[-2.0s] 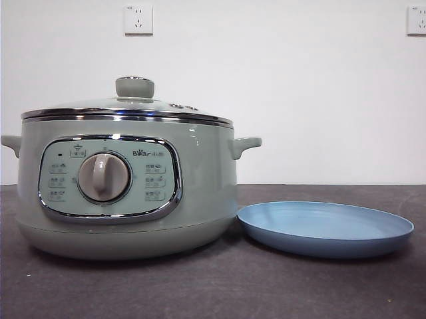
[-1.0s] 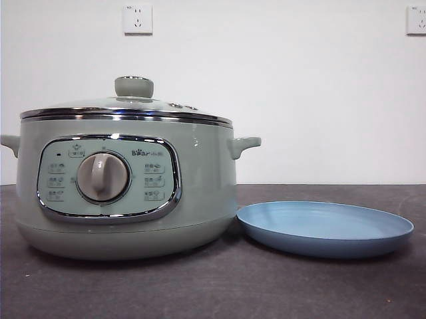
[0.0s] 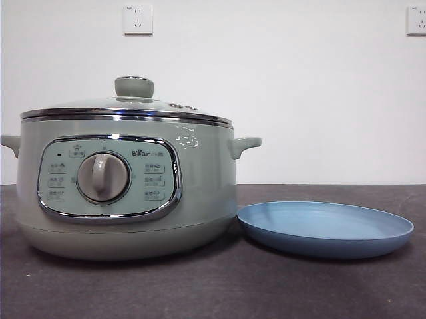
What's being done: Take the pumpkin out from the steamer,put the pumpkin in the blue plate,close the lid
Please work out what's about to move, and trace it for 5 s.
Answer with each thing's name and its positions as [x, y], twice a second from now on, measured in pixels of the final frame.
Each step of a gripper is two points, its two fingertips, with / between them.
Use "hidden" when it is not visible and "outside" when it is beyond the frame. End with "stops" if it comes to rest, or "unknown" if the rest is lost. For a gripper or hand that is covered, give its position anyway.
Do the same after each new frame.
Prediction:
glass steamer lid with knob: [127, 106] [127, 106] [127, 106] [127, 106] [127, 106] [127, 106] [127, 106] [127, 106] [126, 106] [112, 70] [53, 17]
left gripper: outside outside outside outside [73, 19]/[108, 0] [98, 53]/[136, 32] [114, 97]/[156, 90] [118, 98]/[159, 96] [123, 96]/[158, 94] [107, 54]/[141, 50] outside
right gripper: outside outside [399, 0]/[407, 7] [405, 0]/[414, 14] [408, 0]/[418, 20] [409, 0]/[419, 21] [409, 0]/[420, 22] [409, 0]/[420, 22] [409, 0]/[419, 21] [395, 0]/[409, 19] [308, 0]/[339, 33]

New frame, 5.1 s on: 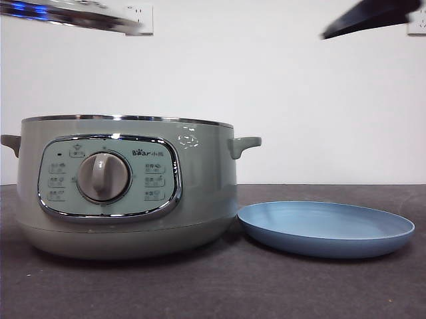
glass steamer lid with knob: [39, 7] [2, 7] [0, 10] [0, 13] [0, 12] [0, 1] [0, 1] [3, 0] [4, 0] [21, 6] [78, 42]
orange pumpkin: hidden hidden hidden hidden hidden [300, 47] [375, 112] [324, 194] [329, 211] stops
right gripper: [286, 0]/[322, 37] [181, 32]/[232, 67] [122, 108]/[181, 121] [120, 165]/[173, 175] [166, 131]/[215, 135] [274, 44]/[330, 36] [342, 120]/[403, 98] [296, 196]/[351, 182] [300, 213]/[360, 202] [303, 174]/[371, 172] [316, 62]/[384, 74]

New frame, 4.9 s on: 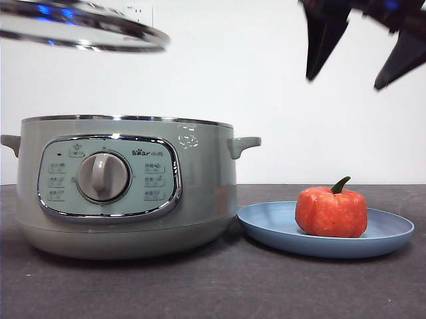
glass steamer lid with knob: [64, 21] [111, 93] [126, 104] [128, 106] stops
left gripper: outside [111, 76]/[145, 75] [124, 92]/[157, 91] [121, 92]/[158, 88] [97, 78]/[134, 64] outside [26, 19]/[54, 0] [28, 26]/[57, 0] outside outside outside
right gripper: [310, 80]/[377, 89] [331, 18]/[400, 36] [332, 17]/[402, 35] [337, 22]/[408, 39] [349, 33]/[421, 49] outside outside [359, 0]/[392, 1] stops

